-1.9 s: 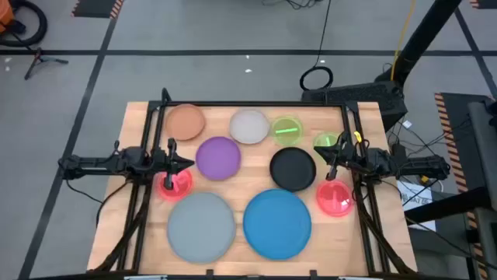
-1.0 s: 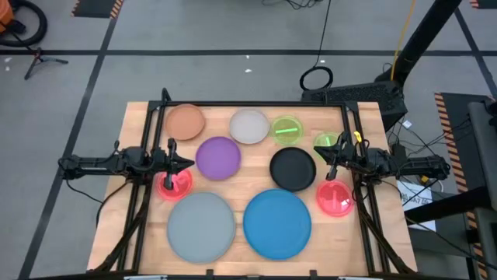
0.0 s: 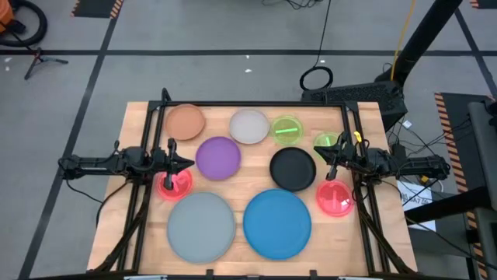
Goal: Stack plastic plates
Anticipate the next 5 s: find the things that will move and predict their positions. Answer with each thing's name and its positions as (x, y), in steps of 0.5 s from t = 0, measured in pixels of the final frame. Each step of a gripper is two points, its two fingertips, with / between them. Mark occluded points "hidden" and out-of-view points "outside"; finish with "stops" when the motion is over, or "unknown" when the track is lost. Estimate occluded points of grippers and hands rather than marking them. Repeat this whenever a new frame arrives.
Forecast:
robot's left gripper: (194, 163)/(194, 164) (194, 163)/(194, 164) (194, 163)/(194, 164) (194, 163)/(194, 164) (194, 163)/(194, 164) (192, 160)/(192, 161) (191, 158)/(191, 159) (191, 157)/(191, 158) (190, 153)/(190, 154) stops
robot's right gripper: (313, 149)/(314, 149) (313, 150)/(314, 149) (313, 149)/(314, 149) (313, 149)/(314, 149) (314, 149)/(314, 149) (312, 157)/(312, 157) (294, 153)/(294, 153) (265, 160)/(265, 160) (237, 182)/(237, 182) (232, 207)/(232, 206) (240, 213)/(240, 213)

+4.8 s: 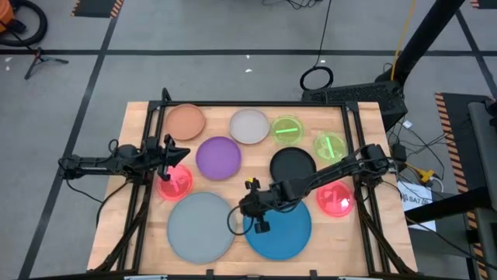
large blue plate: (277, 224) (277, 224) (277, 224) (277, 224) (277, 224) (277, 224) (276, 224) (274, 225) (267, 223) (250, 212) (231, 216)
robot's right gripper: (243, 212)/(242, 211) (237, 213)/(237, 212) (263, 205)/(263, 204) (262, 199)/(260, 190) (255, 201)/(253, 192) (255, 200)/(253, 192) (254, 202)/(252, 193) (254, 198)/(253, 196) (261, 189)/(261, 189) (254, 176)/(254, 175) (232, 173)/(232, 173)

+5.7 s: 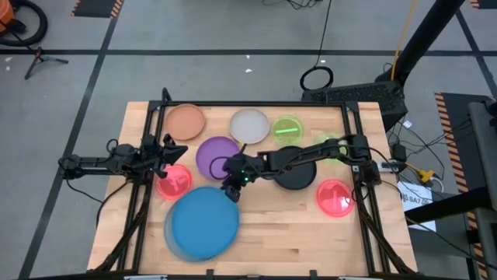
black plate: (294, 168) (294, 168) (294, 168) (294, 168) (294, 168) (294, 168) (292, 167) (277, 170) (253, 175) (230, 184) (211, 204)
robot's left gripper: (188, 148)/(187, 149) (189, 150)/(189, 151) (171, 136)/(171, 137) (167, 133)/(167, 134) (172, 135)/(172, 136) (172, 132)/(172, 133) stops
robot's right gripper: (220, 189)/(221, 185) (240, 191)/(240, 184) (260, 190)/(260, 184) (258, 187)/(259, 180) (277, 173)/(280, 168) (278, 183)/(283, 176) (277, 187)/(281, 180) (275, 187)/(276, 184) (257, 188)/(257, 188) (228, 211)/(228, 210) (217, 229)/(216, 229)

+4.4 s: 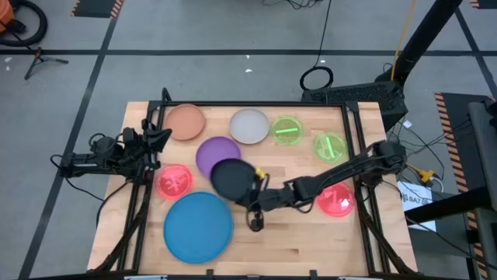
black plate: (234, 180) (215, 200) (203, 216) (201, 223) stops
robot's left gripper: (172, 130)/(172, 131) (172, 130)/(172, 131) (171, 130)/(171, 131) (171, 129)/(171, 131) (171, 130)/(171, 131) (180, 132)/(180, 133) (204, 137)/(204, 137) (216, 142)/(216, 143) (219, 139)/(219, 140) (214, 134)/(215, 136) (216, 128)/(218, 136)
robot's right gripper: (233, 204)/(233, 204) (218, 226)/(218, 226) (214, 233)/(213, 231) (215, 234)/(214, 230) (233, 217)/(233, 214) (257, 200)/(257, 198) (276, 174)/(275, 172) (285, 169)/(285, 167) stops

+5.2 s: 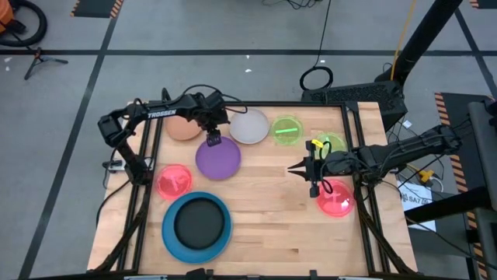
purple plate: (218, 158) (218, 158) (218, 158) (218, 158) (218, 158) (217, 157) (215, 167) (212, 177) (209, 191) (202, 220) (200, 221)
robot's left gripper: (217, 127)/(219, 136) (217, 128)/(219, 137) (217, 128)/(220, 136) (218, 128)/(220, 137) (219, 136)/(221, 144) (220, 137)/(221, 145) (219, 141)/(219, 141) (212, 133)/(212, 133) (202, 169)/(202, 169) (201, 195)/(201, 195) (198, 194)/(198, 196)

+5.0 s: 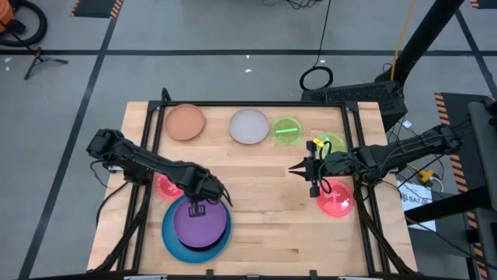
robot's left gripper: (198, 194)/(198, 196) (198, 189)/(199, 195) (202, 177)/(202, 183) (203, 148)/(202, 154) (200, 122)/(202, 128) (200, 119)/(201, 124) (199, 124)/(202, 129) (193, 129)/(197, 133) (196, 132)/(199, 135) (198, 135)/(199, 136) (199, 136)/(199, 136)
robot's right gripper: (289, 171)/(288, 169) (289, 171)/(288, 169) (289, 171)/(288, 169) (288, 171)/(288, 169) (280, 163)/(280, 162) (286, 146)/(286, 144) stops

